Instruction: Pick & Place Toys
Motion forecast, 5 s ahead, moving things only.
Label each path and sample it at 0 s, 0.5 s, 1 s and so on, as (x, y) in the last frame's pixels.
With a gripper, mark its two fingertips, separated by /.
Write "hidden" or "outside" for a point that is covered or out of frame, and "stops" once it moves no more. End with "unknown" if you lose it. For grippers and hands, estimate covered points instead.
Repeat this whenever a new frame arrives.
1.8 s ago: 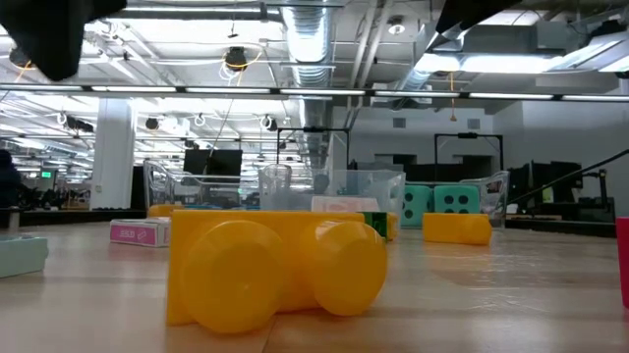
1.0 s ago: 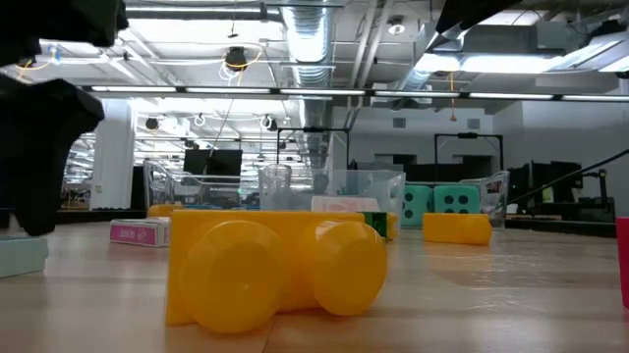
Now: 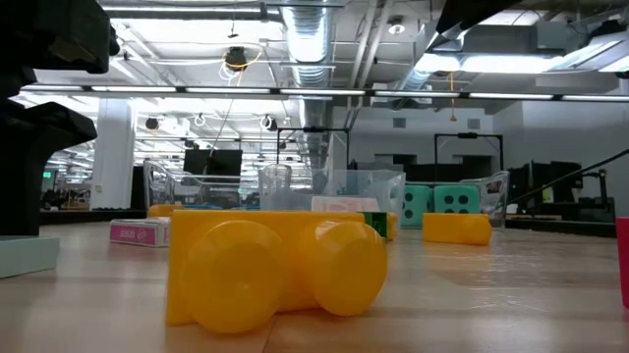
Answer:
pale mint box: (22, 256) (162, 150) (243, 108) (219, 134) (199, 156) (190, 170) (188, 183) (189, 191) hidden hidden hidden
robot's left gripper: (27, 262)/outside (173, 166)/(162, 161) (254, 107)/(267, 107) (213, 139)/(227, 141) (184, 167)/(199, 172) (183, 171)/(198, 176) (182, 171)/(199, 176) (191, 160)/(209, 163) (229, 92)/(230, 66) (192, 131)/(169, 129) (193, 190)/(173, 193)

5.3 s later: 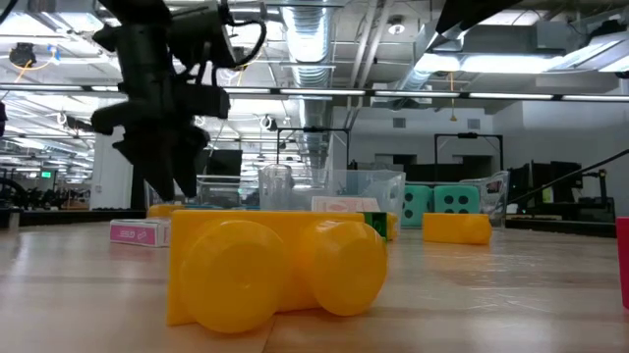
blue toy brick: hidden hidden hidden (196, 177) (206, 119) (197, 141) (194, 153) hidden hidden hidden hidden
robot's left gripper: (191, 200)/(170, 202) (193, 226)/(175, 233) (189, 233)/(177, 237) (173, 204)/(166, 206) (193, 118)/(196, 118) (180, 145)/(189, 147) (177, 159)/(185, 162) (176, 160)/(185, 163) (173, 158)/(188, 163) (181, 160)/(197, 161) outside

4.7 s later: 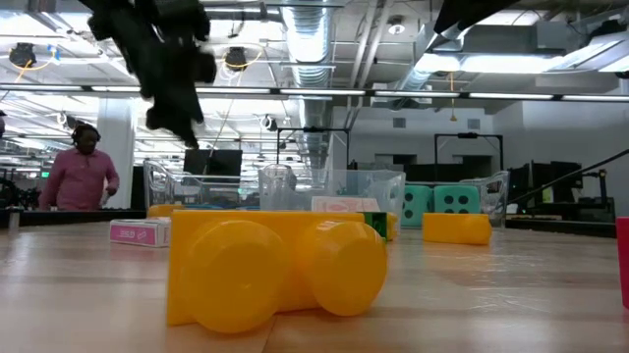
pink playing card box: (146, 232) (146, 232) (146, 232) (146, 232) (144, 232) (142, 232) (137, 232) (133, 230) (133, 230) (136, 230) (143, 229)
robot's left gripper: (197, 145)/(202, 126) outside (193, 110)/(214, 82) (171, 181)/(198, 179) (164, 213)/(192, 221) (161, 216)/(192, 221) (125, 199)/(124, 221) (163, 183)/(170, 188) (140, 226)/(151, 234) (131, 242)/(139, 252) (147, 239)/(156, 243)

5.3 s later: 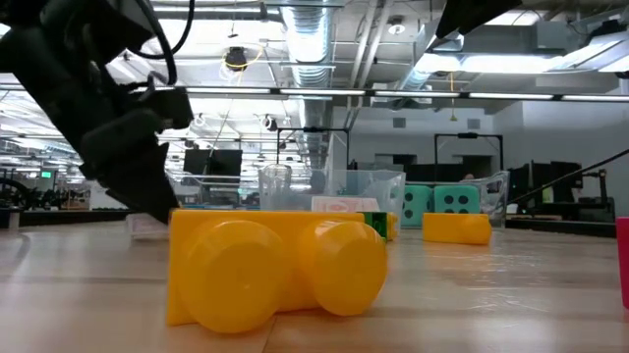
pink playing card box: (168, 225) (262, 139) (328, 91) (338, 117) (348, 142) (353, 164) (350, 180) (348, 195) stops
robot's left gripper: (175, 227)/(183, 228) (262, 156)/(268, 140) (320, 98)/(335, 96) (332, 133)/(345, 130) (343, 161)/(357, 160) (343, 162)/(359, 162) (342, 162)/(359, 162) (342, 161)/(360, 160) (350, 73)/(354, 48) outside (371, 106)/(356, 78)

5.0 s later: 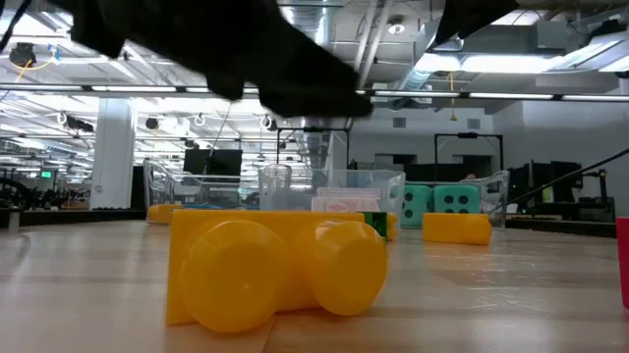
lime green toy brick: hidden hidden hidden hidden hidden hidden (349, 180) (311, 131) (272, 107) (254, 133) (247, 152)
robot's left gripper: (371, 106)/(356, 78) (336, 194)/(310, 202) (327, 205)/(294, 213) (325, 222)/(292, 235) (325, 235)/(295, 248) (316, 240)/(297, 245) (328, 209)/(318, 212) (282, 129)/(279, 129) (251, 97)/(258, 102) (237, 127)/(247, 132) (234, 150)/(243, 152)

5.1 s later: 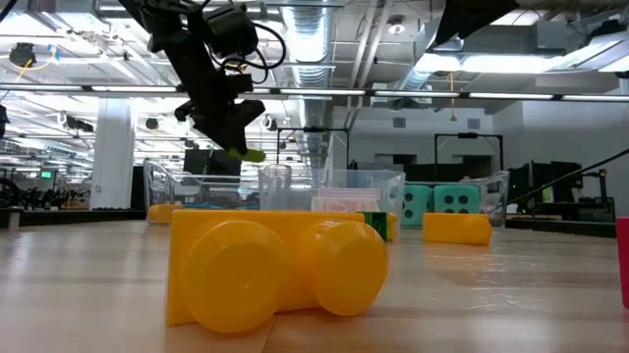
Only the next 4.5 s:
lime green toy brick: (247, 155) (248, 156) (257, 171) (258, 180) (259, 188) (259, 196) stops
robot's left gripper: (233, 151)/(243, 153) (233, 153)/(243, 154) (243, 168)/(253, 168) (247, 178)/(257, 179) (252, 174)/(267, 174) (255, 143)/(269, 141) (284, 69)/(279, 48) (270, 157)/(272, 161) (274, 186)/(274, 186) (277, 203)/(277, 203)

